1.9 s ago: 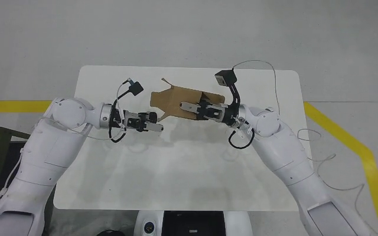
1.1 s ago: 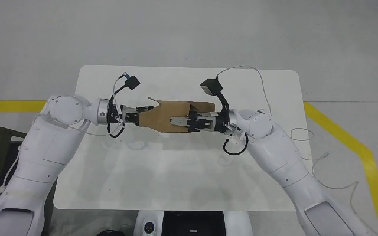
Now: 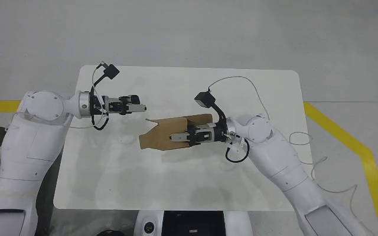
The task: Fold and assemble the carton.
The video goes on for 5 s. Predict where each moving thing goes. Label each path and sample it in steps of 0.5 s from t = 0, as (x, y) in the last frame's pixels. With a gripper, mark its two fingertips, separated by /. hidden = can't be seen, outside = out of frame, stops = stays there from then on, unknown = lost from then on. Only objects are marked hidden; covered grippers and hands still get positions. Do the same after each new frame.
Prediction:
brown cardboard carton: (175, 133) (172, 130) (170, 128) (177, 126) (184, 123) (183, 122) (181, 122) (178, 122) (176, 123) (179, 124) (184, 127)
robot's left gripper: (140, 103)/(145, 109) (148, 112)/(153, 119) (151, 114)/(156, 121) (146, 109)/(150, 115) (152, 111)/(156, 123) (144, 114)/(153, 123) (149, 116)/(157, 126) (153, 116)/(159, 125) (155, 117)/(160, 125) (154, 115)/(159, 123) (149, 104)/(155, 121)
robot's right gripper: (170, 138)/(170, 138) (168, 132)/(168, 131) (165, 133)/(165, 133) (171, 129)/(171, 129) (177, 127)/(177, 127) (175, 125)/(175, 124) (169, 127)/(169, 127) (165, 128)/(165, 128) (164, 128)/(164, 128) (166, 127)/(166, 127) (173, 131)/(173, 131)

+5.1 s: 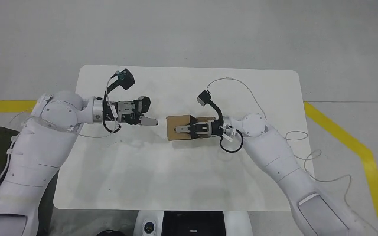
robot's left gripper: (150, 104)/(157, 124) (151, 103)/(158, 133) (151, 103)/(158, 133) (158, 111)/(163, 146) (163, 113)/(169, 148) (167, 111)/(173, 145) (173, 107)/(179, 141) (176, 108)/(182, 141) (177, 110)/(182, 144) (179, 112)/(184, 146) (179, 113)/(184, 147)
robot's right gripper: (174, 130)/(174, 130) (177, 124)/(177, 124) (182, 124)/(186, 127) (189, 124)/(192, 125) (199, 125)/(201, 124) (206, 133)/(206, 133) (202, 141)/(203, 141) (201, 142)/(201, 142) (196, 135)/(196, 135) (189, 134)/(189, 134) (199, 129)/(199, 129)

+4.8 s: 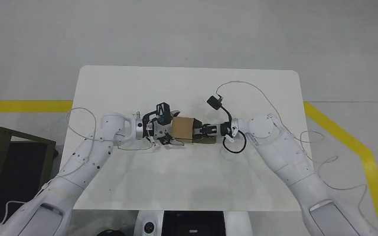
robot's right gripper: (191, 132)/(191, 132) (203, 126)/(204, 126) (196, 126)/(197, 126) (189, 131)/(189, 131) (199, 127)/(199, 127) (214, 125)/(221, 126) (209, 126)/(215, 128) (203, 123)/(207, 124) (194, 123)/(198, 124) stops

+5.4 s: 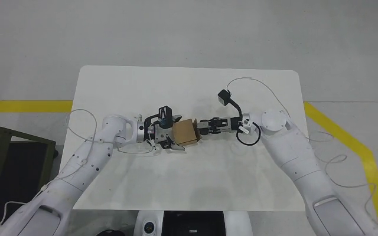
robot's left gripper: (181, 117)/(184, 151) (181, 117)/(184, 151) (181, 117)/(184, 151) (181, 117)/(184, 151) (181, 117)/(184, 151) (181, 118)/(184, 152) (181, 118)/(184, 151) (179, 116)/(182, 150) (157, 98)/(167, 130) (135, 75)/(150, 106) (121, 67)/(139, 97)
robot's right gripper: (196, 125)/(198, 127) (196, 128)/(198, 130) (198, 130)/(200, 131) (196, 132)/(198, 132) (191, 132)/(194, 133) (201, 130)/(201, 130) (194, 136)/(194, 136) (198, 132)/(198, 132) (207, 121)/(213, 118) (227, 118)/(239, 98) (250, 96)/(270, 71)

